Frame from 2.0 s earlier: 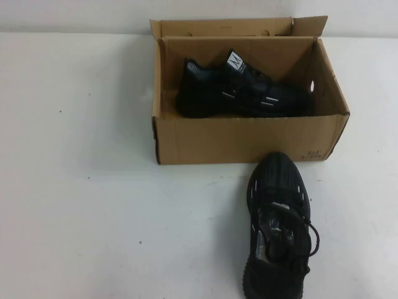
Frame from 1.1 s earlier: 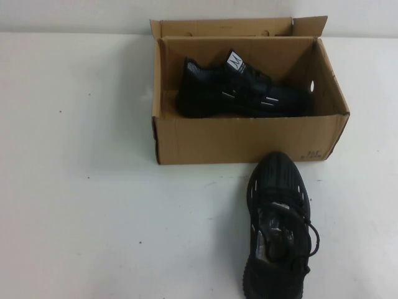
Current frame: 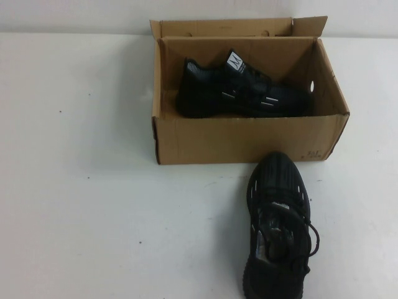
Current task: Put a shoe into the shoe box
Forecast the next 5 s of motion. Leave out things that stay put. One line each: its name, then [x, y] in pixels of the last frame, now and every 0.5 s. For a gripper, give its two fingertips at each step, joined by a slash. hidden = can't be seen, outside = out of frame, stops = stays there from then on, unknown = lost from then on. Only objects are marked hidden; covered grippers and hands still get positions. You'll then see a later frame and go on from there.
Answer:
black sneaker: [277, 227] [277, 227] [277, 227] [277, 227] [277, 227] [277, 227] [277, 227] [277, 227] [277, 225] [276, 205] [275, 160]
robot's left gripper: outside outside outside outside outside [2, 208]/[2, 208] [11, 240]/[11, 240] [12, 245]/[12, 245] [12, 248]/[12, 248] [22, 252]/[22, 252] [102, 235]/[102, 235]
robot's right gripper: outside outside outside outside [344, 171]/[344, 171] [281, 246]/[281, 246] [228, 266]/[265, 249] [231, 239]/[270, 230] [244, 256]/[256, 252] [258, 221]/[259, 220] [298, 172]/[298, 171]

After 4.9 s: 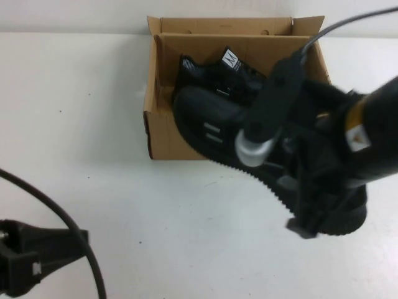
black sneaker: [274, 159] [278, 163] [283, 167] [285, 171] [277, 181] [270, 188] [260, 184] [261, 136] [262, 126] [263, 122] [264, 116]
robot's left gripper: [84, 241]/[84, 241] [152, 168]/[152, 168] [157, 143]/[163, 126] [156, 141]/[165, 105] [178, 143]/[182, 136] [179, 148]/[182, 143] [169, 142]/[173, 138] [165, 86]/[169, 81] [167, 79]/[171, 74] [167, 79]/[171, 74] [166, 74]/[171, 69]
robot's right gripper: [286, 182]/[287, 181] [323, 175]/[323, 174] [327, 187]/[327, 186] [311, 204]/[312, 203] [304, 214]/[304, 213] [290, 240]/[304, 194] [277, 153]/[318, 131] [259, 82]/[305, 112] [245, 52]/[287, 90] [209, 80]/[242, 106] [217, 76]/[218, 77]

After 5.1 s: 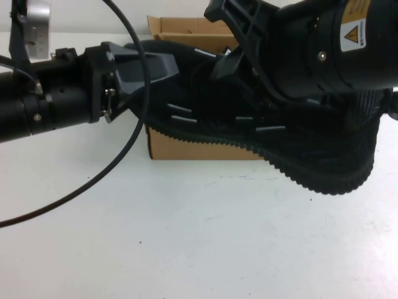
black sneaker: [264, 115] [283, 117] [302, 97] [274, 70] [247, 64] [241, 98] [242, 102] [243, 107] [244, 111] stops
robot's left gripper: [166, 79]/[177, 66] [159, 91]/[185, 87] [116, 76]/[130, 81] [45, 91]/[45, 91] [15, 101]/[15, 101] [15, 102]/[15, 102] [17, 107]/[17, 107] [20, 117]/[20, 117] outside outside outside
robot's right gripper: [217, 77]/[218, 78] [254, 73]/[255, 74] [282, 60]/[283, 60] [258, 42]/[258, 42] [234, 35]/[235, 36] [228, 83]/[229, 84] [223, 95]/[235, 104] [257, 102]/[275, 106] [324, 6]/[326, 6] outside outside

